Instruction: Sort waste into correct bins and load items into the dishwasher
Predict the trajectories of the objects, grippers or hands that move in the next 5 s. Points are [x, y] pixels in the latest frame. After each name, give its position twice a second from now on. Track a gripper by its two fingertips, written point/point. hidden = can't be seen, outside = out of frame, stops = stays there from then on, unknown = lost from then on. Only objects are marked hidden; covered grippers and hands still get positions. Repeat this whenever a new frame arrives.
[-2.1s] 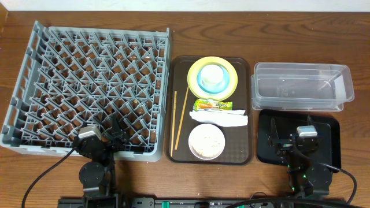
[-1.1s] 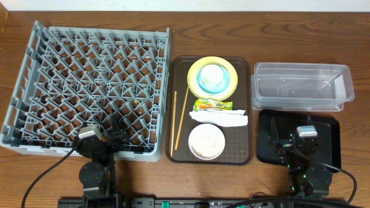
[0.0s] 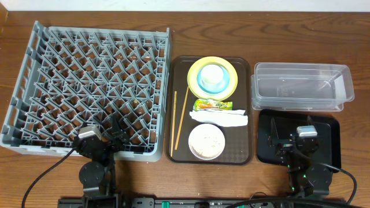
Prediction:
wooden chopstick: [182, 118] [182, 118] [182, 118] [182, 118] [182, 118] [182, 118] [182, 118] [182, 118] [183, 118] [183, 114] [165, 104]
yellow plate: [212, 79] [212, 79] [212, 79] [212, 79] [212, 79] [212, 79] [212, 79] [212, 79] [217, 79] [224, 80] [224, 80]
light blue bowl: [213, 79] [213, 79] [213, 79] [213, 79] [213, 79] [213, 79] [213, 79] [213, 79] [218, 79] [225, 80] [225, 80]
small white cup: [212, 76] [212, 76] [212, 76] [212, 76] [212, 76] [212, 76] [212, 76] [212, 76] [216, 76] [224, 77] [224, 77]
robot's left gripper: [87, 124]/[114, 116] [87, 124]/[114, 116] [90, 123]/[118, 116] [79, 113]/[112, 106] [113, 86]/[135, 77] [161, 102]/[179, 102] [179, 111]/[188, 114] [181, 114]/[188, 116] [184, 116]/[187, 117] [185, 115]/[186, 115] [168, 96]/[170, 96]

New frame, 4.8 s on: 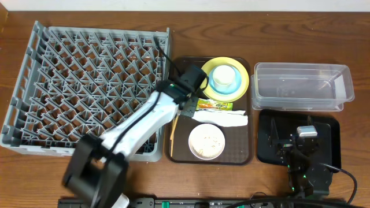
wooden chopstick: [180, 108] [143, 99] [150, 104] [152, 107] stops
wooden chopstick: [173, 124] [173, 124] [173, 124] [173, 124] [173, 124] [173, 124] [171, 123] [176, 123] [184, 122] stops
robot's left gripper: [179, 103]/[181, 104] [143, 93]/[145, 93] [147, 97]/[149, 97] [149, 98]/[159, 98] [176, 111]/[181, 112] [175, 120]/[180, 120] [174, 121]/[178, 121] [173, 118]/[178, 118] [175, 121]/[180, 121] [176, 117]/[184, 117] [181, 119]/[185, 119]

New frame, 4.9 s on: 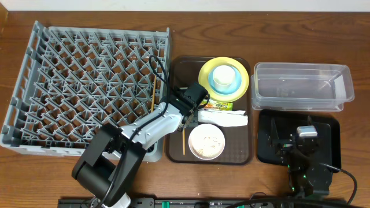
wooden chopstick: [184, 122] [183, 117] [170, 109] [154, 106] [157, 111] stops
robot's left gripper: [180, 119]/[186, 119] [183, 119]/[185, 119] [168, 92]/[169, 92] [153, 98]/[155, 98] [143, 96]/[158, 96] [128, 86]/[156, 85] [127, 84]/[157, 83] [122, 78]/[152, 75] [120, 80]/[150, 74] [116, 82]/[146, 75] [112, 84]/[142, 75]
robot's right gripper: [273, 119]/[306, 117] [273, 119]/[306, 117] [273, 119]/[306, 117] [273, 119]/[306, 117] [273, 119]/[306, 117] [268, 120]/[301, 116] [268, 120]/[301, 116] [268, 120]/[301, 116] [275, 118]/[309, 116] [279, 116]/[314, 114] [266, 111]/[300, 101]

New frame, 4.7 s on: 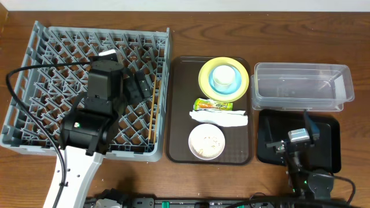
green and orange snack wrapper: [213, 105] [213, 105] [213, 105] [213, 105] [213, 105] [213, 105] [211, 107] [214, 90] hidden hidden [282, 81]
white paper napkin: [220, 118] [220, 118] [220, 118] [220, 118] [220, 118] [220, 118] [219, 121] [220, 102] [270, 89] [297, 89] [292, 93]
robot's right gripper: [267, 118]/[302, 111] [261, 99]/[292, 87] [228, 107]/[244, 93] [217, 113]/[223, 106] [219, 120]/[229, 110] [215, 117]/[225, 105] [220, 117]/[220, 117] [215, 93]/[215, 93] [279, 81]/[279, 81] [304, 82]/[304, 82] [295, 84]/[308, 63]

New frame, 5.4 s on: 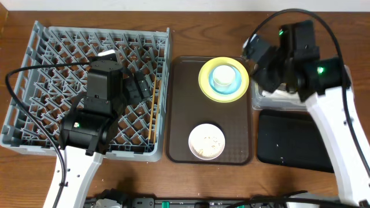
white bowl: [206, 142] [206, 142] [206, 142] [206, 142] [206, 142] [206, 142] [206, 142] [206, 142] [206, 142] [214, 139] [224, 124]
robot's right gripper: [252, 75]/[263, 63] [246, 124]/[255, 123] [254, 134]/[263, 136] [255, 134]/[255, 134] [246, 127]/[258, 124] [193, 145]/[215, 130] [186, 159]/[194, 150] [189, 157]/[195, 151] [196, 159]/[201, 153] [203, 153]/[203, 153] [205, 135]/[205, 135]

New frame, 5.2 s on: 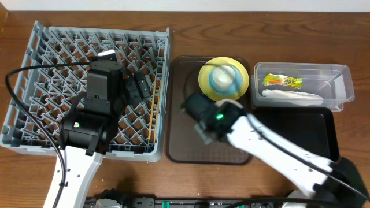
white bowl: [228, 117] [286, 116] [299, 120] [297, 117] [302, 114] [308, 115] [306, 118] [306, 117] [294, 106] [253, 97] [207, 125]
rice and food scraps: hidden [286, 118] hidden [294, 133] [301, 139] stops
robot's right gripper: [214, 125]/[214, 125] [272, 110]/[272, 110] [298, 112]/[298, 112] [301, 115]/[301, 115] [308, 113]/[308, 113] [315, 115]/[315, 115] [316, 114]/[316, 114] [316, 114]/[316, 114] [319, 101]/[319, 101] [246, 94]/[246, 94] [192, 134]/[192, 134]

